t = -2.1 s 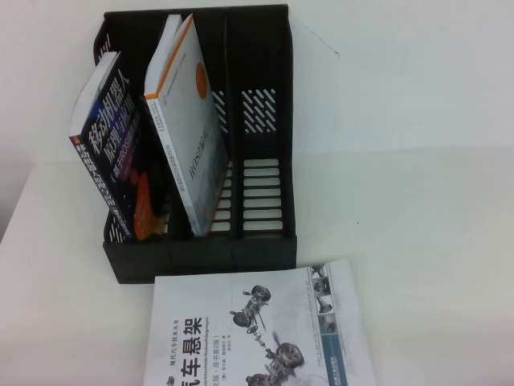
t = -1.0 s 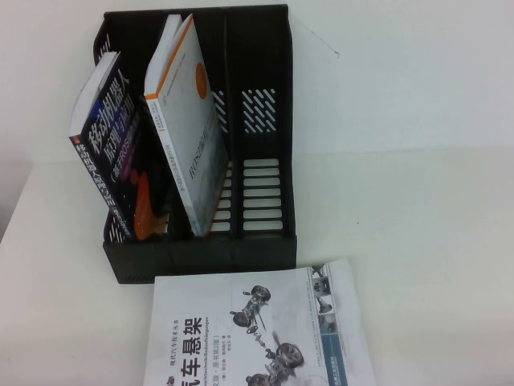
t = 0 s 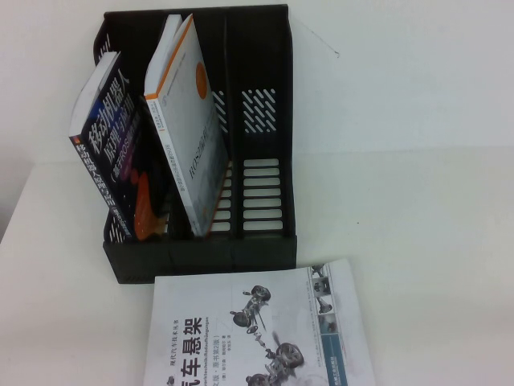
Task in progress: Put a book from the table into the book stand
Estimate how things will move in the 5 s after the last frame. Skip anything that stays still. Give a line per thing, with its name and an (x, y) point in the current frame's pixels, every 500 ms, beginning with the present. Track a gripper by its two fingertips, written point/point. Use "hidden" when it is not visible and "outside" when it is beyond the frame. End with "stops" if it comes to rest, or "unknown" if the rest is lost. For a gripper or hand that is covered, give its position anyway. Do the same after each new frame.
white and teal car suspension book: (259, 339) (259, 339) (259, 339) (259, 339) (248, 339) (230, 338) (212, 337) (205, 337) (205, 337) (206, 337) (215, 335)
robot's left gripper: outside outside outside (7, 319)/(7, 319) (116, 329)/(116, 329) (120, 327)/(120, 327) (118, 324)/(118, 324) (67, 303)/(67, 303) (83, 319)/(88, 311) (85, 351)/(99, 325) (112, 351)/(119, 323)
robot's right gripper: outside outside outside outside (452, 320)/(452, 320) (376, 357)/(376, 357) (329, 345)/(330, 345) (322, 332)/(322, 332) (309, 341)/(309, 341) (288, 349)/(288, 349) (278, 341)/(279, 341)

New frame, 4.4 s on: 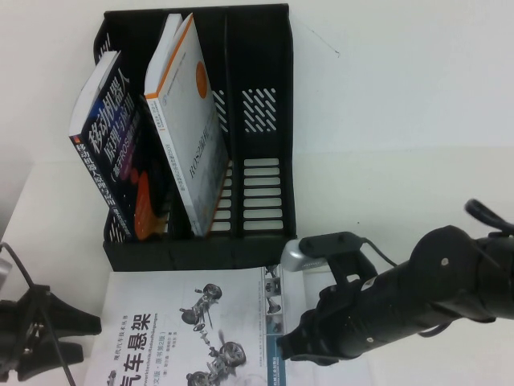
white and teal car suspension book: (205, 337) (213, 335) (222, 334) (223, 334) (223, 334) (223, 334) (223, 334) (194, 331) (196, 333) (183, 322) (198, 253)
robot's left gripper: (81, 350)/(96, 325) (106, 351)/(113, 323) (120, 347)/(123, 332) (121, 350)/(125, 330) (121, 351)/(125, 331) (122, 354)/(126, 334) (122, 353)/(127, 334) (123, 352)/(127, 332) (123, 339)/(124, 331) (113, 305)/(117, 299) (142, 233)/(148, 228)
robot's right gripper: (292, 349)/(292, 349) (278, 343)/(278, 343) (280, 332)/(280, 332) (336, 296)/(336, 296) (359, 339)/(359, 339) (355, 327)/(355, 327) (342, 349)/(342, 349) (305, 347)/(306, 347) (319, 338)/(319, 337) (363, 295)/(363, 295) (383, 314)/(383, 314)

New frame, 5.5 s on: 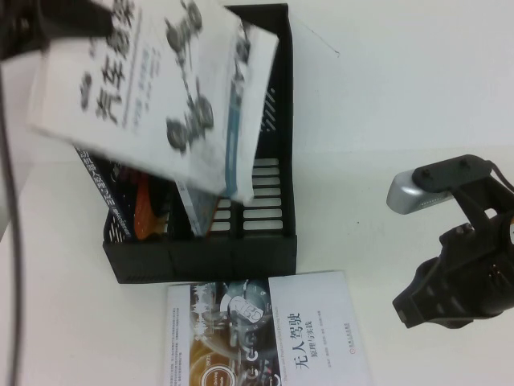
white and teal car suspension book: (157, 86) (199, 74) (214, 98) (225, 117) (240, 129) (261, 134) (279, 132) stops
robot's left gripper: (86, 25)/(94, 19) outside (168, 39)/(179, 36) (183, 53)/(193, 49) (204, 75)/(218, 70) (197, 56)/(219, 50) outside outside outside outside outside
robot's right gripper: (399, 308)/(399, 308) (403, 315)/(403, 315) (404, 314)/(404, 314) (403, 311)/(403, 311) (400, 305)/(400, 305) (413, 294)/(414, 294) outside outside outside stops

